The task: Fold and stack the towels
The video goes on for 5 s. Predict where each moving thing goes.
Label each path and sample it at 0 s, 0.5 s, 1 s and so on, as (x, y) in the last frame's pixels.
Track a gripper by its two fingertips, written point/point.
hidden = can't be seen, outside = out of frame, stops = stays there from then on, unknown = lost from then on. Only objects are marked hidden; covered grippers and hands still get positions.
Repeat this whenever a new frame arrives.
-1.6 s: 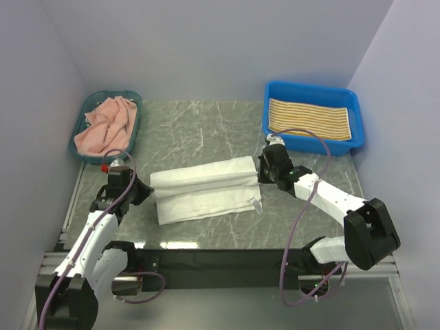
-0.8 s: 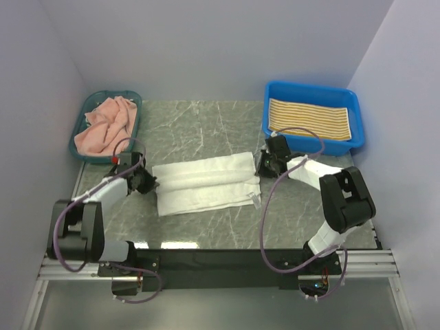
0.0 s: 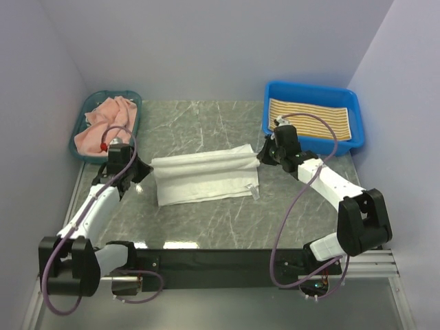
white towel: (206, 175) (206, 177) (206, 178) (206, 178) (206, 179) (207, 179) (207, 179) (206, 180) (205, 181) (198, 181) (193, 181)
robot's left gripper: (150, 168)/(150, 168) (155, 189)/(155, 189) (139, 188)/(152, 173) (173, 184)/(182, 177) (159, 199)/(167, 192) (158, 168)/(171, 157) (155, 174)/(164, 163) (152, 175)/(163, 163) (159, 186)/(167, 178) (150, 193)/(155, 185) (142, 189)/(151, 178)
robot's right gripper: (260, 156)/(260, 156) (260, 177)/(260, 177) (259, 173)/(267, 175) (247, 176)/(251, 177) (252, 190)/(257, 192) (238, 150)/(247, 153) (238, 160)/(247, 164) (245, 155)/(253, 159) (248, 176)/(253, 178) (244, 190)/(249, 192) (235, 154)/(240, 155)

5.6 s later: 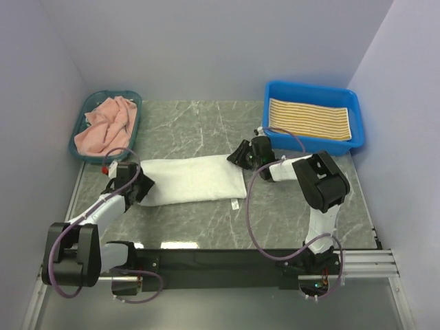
robot's left gripper: (146, 192)/(153, 183) (142, 192)/(152, 178) (197, 169)/(219, 164) (232, 189)/(251, 194) (237, 192)/(237, 192) (236, 192)/(236, 192) (230, 193)/(242, 195) (239, 192)/(254, 196) (233, 199)/(243, 202) (234, 199)/(234, 199) (233, 198)/(233, 198)
robot's right gripper: (229, 158)/(233, 160) (238, 151)/(244, 155) (262, 154)/(277, 160) (276, 179)/(291, 186) (271, 180)/(285, 188) (241, 175)/(253, 183) (245, 174)/(257, 183) (265, 171)/(279, 180) (269, 176)/(283, 185) (263, 175)/(275, 183) (236, 179)/(246, 188)

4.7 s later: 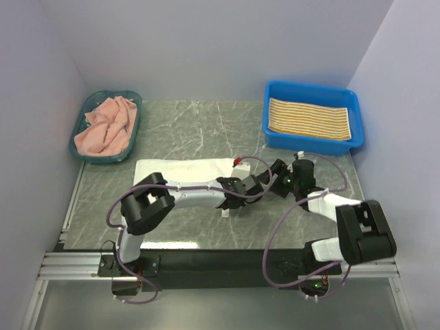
white towel: (186, 181) (185, 181) (184, 181) (182, 182) (185, 184) (186, 184) (186, 184) (188, 185) (191, 185) (197, 177) (210, 153)
robot's left gripper: (234, 198)/(234, 198) (233, 198)/(233, 198) (233, 199)/(233, 199) (230, 200)/(230, 200) (222, 193)/(244, 199) (221, 191)/(240, 198) (232, 195)/(233, 195) (233, 192)/(234, 193) (235, 192)/(237, 192) (229, 190)/(249, 196) (171, 161)/(195, 157)
robot's right gripper: (256, 178)/(267, 186) (233, 179)/(243, 188) (225, 176)/(234, 185) (228, 185)/(228, 185) (230, 184)/(230, 184) (232, 184)/(232, 184) (232, 185)/(232, 185) (226, 180)/(234, 189) (224, 181)/(230, 188) (229, 182)/(230, 182) (235, 138)/(236, 138)

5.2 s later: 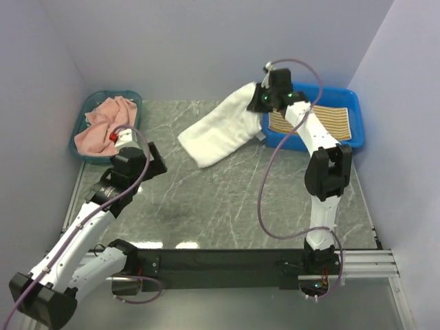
white towel: (223, 127) (262, 102) (276, 100) (287, 97) (291, 99) (298, 100) (307, 106) (309, 108) (310, 109) stops
robot's left gripper: (140, 168)/(163, 160) (134, 173)/(156, 165) (134, 176)/(157, 168) (134, 176)/(157, 168) (135, 177)/(158, 169) (137, 177)/(160, 170) stops
robot's right gripper: (249, 109)/(249, 109) (292, 94)/(293, 94) (310, 94)/(311, 94) (326, 93)/(327, 93) (332, 98)/(332, 98) (337, 99)/(338, 99) (341, 99)/(342, 100) (343, 101)/(344, 101) (346, 103)/(347, 103) (349, 102)/(360, 103) (327, 95)/(335, 97)

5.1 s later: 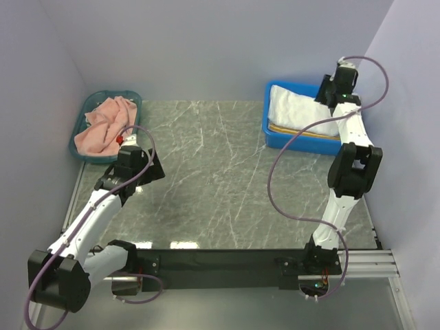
robot's right gripper: (317, 96)/(325, 99) (271, 107)/(273, 108) (265, 112)/(266, 113) (284, 86)/(287, 88) (271, 100)/(273, 102) (301, 84)/(305, 85) (333, 98)/(336, 98) (340, 103)/(342, 103) (347, 108)/(349, 108) (346, 109)/(348, 110) (338, 133)/(340, 134)

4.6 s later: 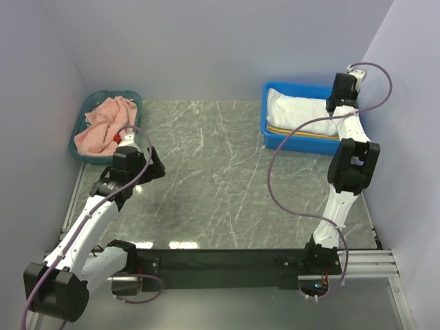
pink towel: (108, 128) (108, 128) (108, 128) (108, 128) (108, 128) (109, 127) (136, 104) (195, 152) (213, 190) (215, 202) (215, 202)
robot's left gripper: (142, 173)/(164, 167) (140, 171)/(162, 165) (138, 171)/(160, 164) (120, 145)/(142, 133) (87, 143)/(104, 128) (94, 132)/(94, 132) (135, 58)/(135, 58) (167, 93)/(167, 93) (150, 200)/(166, 191) (185, 154)/(206, 150) (209, 153)/(227, 155)
robot's right gripper: (348, 108)/(350, 108) (337, 136)/(339, 136) (330, 112)/(340, 118) (287, 139)/(303, 143) (262, 154)/(277, 152) (259, 156)/(273, 154) (260, 156)/(274, 154) (264, 155)/(278, 152) (252, 172)/(265, 172) (269, 184)/(281, 189) (277, 191)/(289, 197)

